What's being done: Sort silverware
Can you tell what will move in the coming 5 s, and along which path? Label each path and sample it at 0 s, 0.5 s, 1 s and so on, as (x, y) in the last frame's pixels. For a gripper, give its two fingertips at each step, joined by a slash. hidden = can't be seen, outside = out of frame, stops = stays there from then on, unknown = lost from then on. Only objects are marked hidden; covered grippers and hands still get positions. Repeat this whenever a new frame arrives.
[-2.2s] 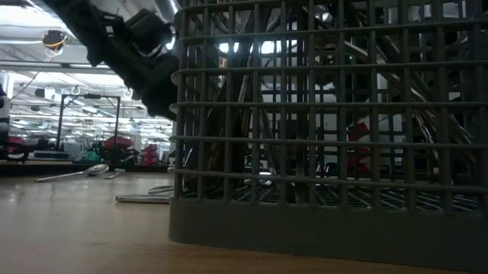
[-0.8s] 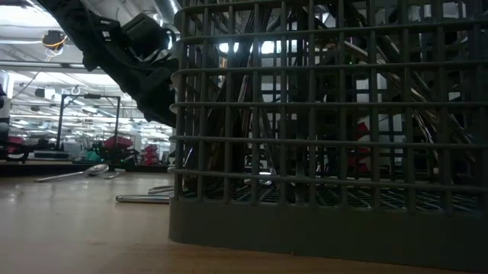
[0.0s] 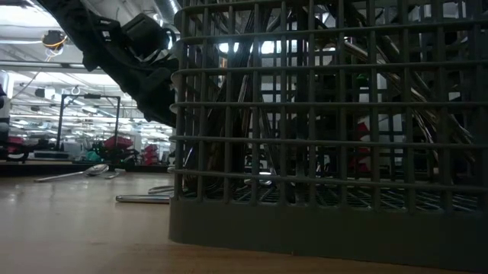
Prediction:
silver utensil: (302, 178) (302, 178) (302, 177) (291, 164) (281, 150) (272, 135) (263, 122) (259, 116) (258, 114) (257, 113) (252, 89)
robot's left gripper: (187, 130)/(188, 129) (191, 126)/(191, 125) (199, 117)/(200, 115) (205, 108)/(206, 106) (216, 105)/(217, 103) (227, 110)/(229, 107) (230, 100)/(236, 92) (229, 93)/(235, 86) (230, 92)/(231, 90) (230, 91)/(231, 91) (232, 79)/(232, 79)
robot's right gripper: (335, 176)/(335, 176) (332, 174)/(333, 174) (313, 156)/(313, 156) (288, 135)/(289, 135) (264, 118)/(264, 118) (263, 109)/(263, 109) (259, 106)/(259, 106) (251, 102)/(252, 102) (246, 100)/(246, 100) (244, 100)/(247, 99) (262, 79)/(265, 78)

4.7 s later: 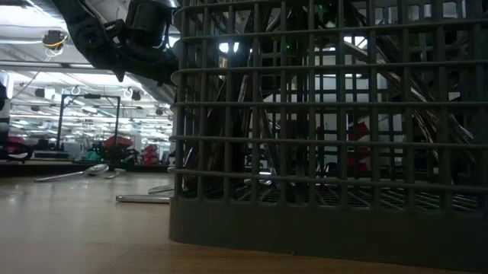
silver utensil: (256, 113) (250, 74) (244, 34) (235, 43) (226, 64) (217, 86) (211, 95) (208, 99) stops
robot's left gripper: (230, 91)/(231, 91) (232, 57)/(232, 57) outside outside outside outside outside outside outside outside outside
robot's right gripper: (248, 99)/(252, 97) (274, 60)/(277, 60) (293, 46)/(296, 46) (293, 48)/(296, 48) (292, 55)/(295, 58) (303, 81)/(306, 84) (318, 110)/(322, 113) (312, 106)/(315, 109) stops

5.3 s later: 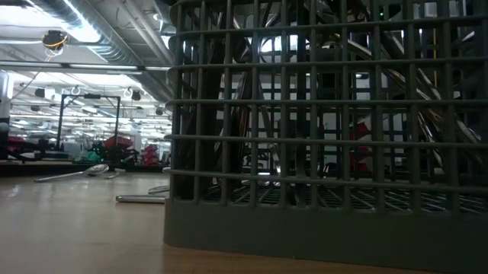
robot's left gripper: outside outside outside outside (191, 0)/outside (189, 63)/(184, 62) (188, 91)/(185, 90) stops
robot's right gripper: (312, 106)/(315, 110) (312, 106)/(315, 110) (312, 106)/(315, 110) (312, 106)/(315, 110) (310, 103)/(313, 108) (312, 136)/(315, 139) (316, 157)/(320, 159) (315, 156)/(319, 159) (317, 158)/(321, 160) (313, 157)/(317, 159) (313, 157)/(317, 159)

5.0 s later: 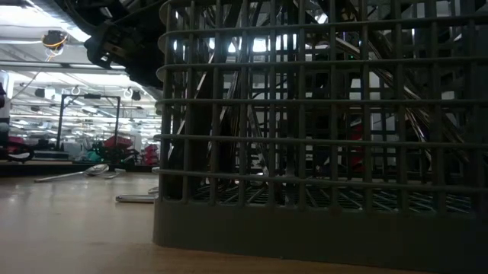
silver fork: (322, 170) (317, 166) (309, 158) (288, 131) (279, 68) hidden hidden hidden hidden hidden hidden
robot's left gripper: (187, 92)/(184, 91) (186, 93)/(183, 92) (187, 93)/(183, 91) (187, 93)/(183, 91) (187, 93)/(183, 92) (191, 97)/(188, 96) (191, 97)/(189, 95) (196, 91)/(194, 89) stops
robot's right gripper: (313, 157)/(317, 159) (313, 169)/(317, 172) (309, 171)/(309, 171) (292, 149)/(292, 149) (302, 96)/(302, 97) (310, 25)/(310, 25) outside outside outside outside outside

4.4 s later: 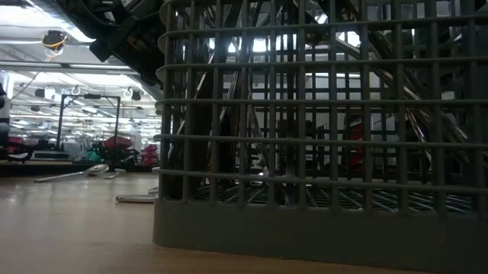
silver fork: hidden hidden (399, 32) (406, 51) (413, 77) (416, 90) stops
robot's left gripper: (196, 92)/(194, 90) (196, 92)/(193, 90) (195, 93)/(192, 91) (195, 93)/(192, 91) (195, 93)/(192, 91) (181, 118)/(181, 115) (187, 124)/(187, 123) (178, 144)/(180, 144) (173, 150)/(175, 149) (172, 150)/(174, 150) (167, 154)/(174, 151)
robot's right gripper: outside outside outside outside outside outside outside outside (324, 4)/(322, 7) (351, 54)/(349, 56) (364, 68)/(363, 69)

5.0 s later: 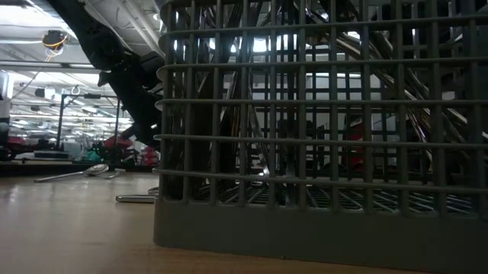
silver utensil: (200, 99) (200, 99) (200, 99) (200, 99) (200, 99) (200, 99) (200, 99) (200, 99) (191, 100) (185, 100) (185, 100)
silver fork: (416, 90) (416, 90) (416, 90) (416, 90) (416, 90) (416, 90) (416, 90) (416, 90) (410, 92) (406, 93) (406, 93)
robot's left gripper: (167, 154)/(174, 151) (167, 158)/(175, 154) (179, 174)/(187, 171) (188, 173)/(189, 172) (205, 123)/(205, 123) (199, 15)/(199, 15) outside outside outside outside outside
robot's right gripper: (364, 68)/(363, 69) (373, 85)/(371, 86) (371, 92)/(370, 94) stops

